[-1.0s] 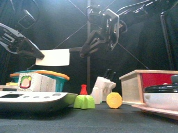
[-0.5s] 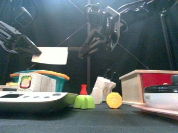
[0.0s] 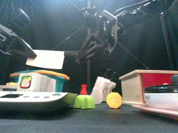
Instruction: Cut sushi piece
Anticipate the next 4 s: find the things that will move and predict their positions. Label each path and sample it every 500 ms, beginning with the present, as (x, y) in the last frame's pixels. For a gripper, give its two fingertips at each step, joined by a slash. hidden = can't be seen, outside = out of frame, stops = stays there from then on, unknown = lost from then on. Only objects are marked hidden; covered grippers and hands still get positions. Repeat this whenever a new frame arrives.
toy cleaver with white blade and black handle: (50, 59) (50, 63) (50, 67) (50, 67) (50, 69) (50, 72) (50, 74) (50, 78) (49, 82)
left gripper: (35, 57)/(34, 56) (34, 64)/(34, 63) (34, 68)/(33, 67) (34, 68)/(33, 67) (34, 69)/(33, 68) (33, 72)/(33, 71) (33, 75)/(32, 74) (32, 78)/(31, 77) (31, 82)/(30, 81)
right gripper: (77, 61)/(79, 62) (77, 63)/(79, 64) (77, 67)/(79, 68) (77, 67)/(79, 68) (77, 68)/(79, 69) (77, 71)/(79, 72) (77, 74)/(79, 75) (77, 78)/(79, 79) (77, 82)/(79, 84)

